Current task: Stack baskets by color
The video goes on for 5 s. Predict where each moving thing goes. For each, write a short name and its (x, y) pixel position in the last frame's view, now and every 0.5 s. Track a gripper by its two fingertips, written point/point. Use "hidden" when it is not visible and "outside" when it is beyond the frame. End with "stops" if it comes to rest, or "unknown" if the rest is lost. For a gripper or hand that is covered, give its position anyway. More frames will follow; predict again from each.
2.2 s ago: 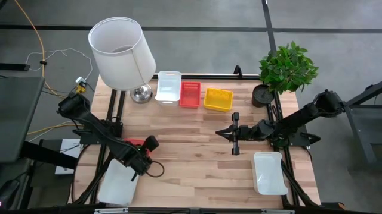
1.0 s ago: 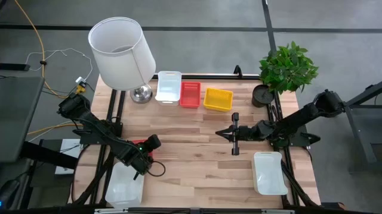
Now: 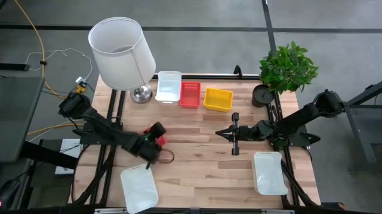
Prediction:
red basket: (152, 141) (180, 119) (196, 103) (195, 98) (194, 92) (193, 89) (191, 90) (189, 93) (188, 95) stops
robot's left gripper: (161, 130)/(161, 130) (185, 112)/(185, 112) (192, 82)/(192, 82) (191, 77)/(191, 77) (187, 78)/(187, 78) (190, 76)/(190, 76) (184, 80)/(184, 80) (182, 79)/(182, 79) (183, 81)/(183, 81) (182, 84)/(182, 84) (181, 84)/(181, 84)

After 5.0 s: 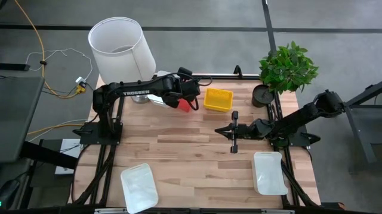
robot's left gripper: (181, 84)/(181, 84) (181, 84)/(181, 84) (181, 85)/(181, 85) (182, 84)/(182, 85) (185, 83)/(184, 86) (193, 80)/(191, 87) (203, 91)/(203, 97) (203, 101)/(203, 105) (188, 112)/(188, 112) (174, 118)/(174, 118) (173, 129)/(173, 129)

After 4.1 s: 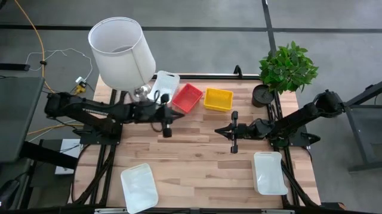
robot's left gripper: (185, 115)/(185, 115) (174, 120)/(174, 120) (173, 129)/(173, 130) (170, 138)/(170, 148) (160, 155)/(157, 168) (150, 173)/(145, 186) (139, 166)/(138, 178) (138, 161)/(139, 172) (139, 159)/(140, 169) (141, 161)/(142, 170) (141, 163)/(141, 172)

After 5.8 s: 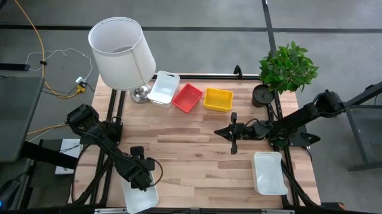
white basket: (139, 188) (142, 178) (150, 158) (162, 122) (164, 94) (162, 88) (162, 89) (167, 90) (168, 90) (170, 93) (168, 94)
white basket: (164, 89) (164, 89) (164, 89) (164, 89) (164, 89) (164, 90) (164, 93) (168, 96) stops
robot's left gripper: (142, 163)/(143, 171) (147, 161)/(147, 161) (158, 137)/(158, 137) (169, 98)/(169, 98) (172, 77)/(172, 77) (172, 72)/(172, 72) (175, 75)/(175, 75) (182, 77)/(182, 77) (183, 78)/(183, 78) (182, 73)/(182, 73) (175, 74)/(175, 74)

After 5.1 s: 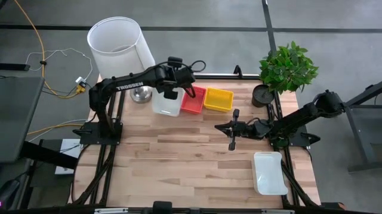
robot's left gripper: (175, 75)/(175, 75) (176, 77)/(176, 77) (178, 81)/(178, 81) (178, 79)/(177, 82) (184, 69)/(184, 77) (183, 69)/(185, 77) (187, 74)/(190, 81) (178, 84)/(181, 91) (156, 97)/(161, 103) (154, 95)/(159, 99) (152, 95)/(157, 98)

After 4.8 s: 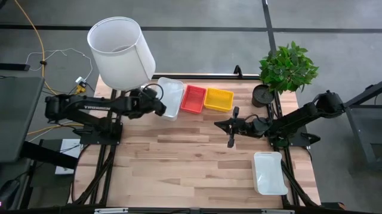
white basket: (168, 97) (168, 97) (167, 97) (168, 97) (169, 97) (169, 99) (170, 102) (170, 104) stops
robot's left gripper: (152, 94)/(157, 98) (151, 96)/(157, 99) (154, 97)/(155, 97) (157, 94)/(157, 94) (157, 93)/(157, 93) (157, 94)/(157, 94) (158, 98)/(158, 98) (158, 99)/(159, 100) (162, 98)/(166, 102) (173, 105)/(176, 110) (169, 121)/(171, 127)

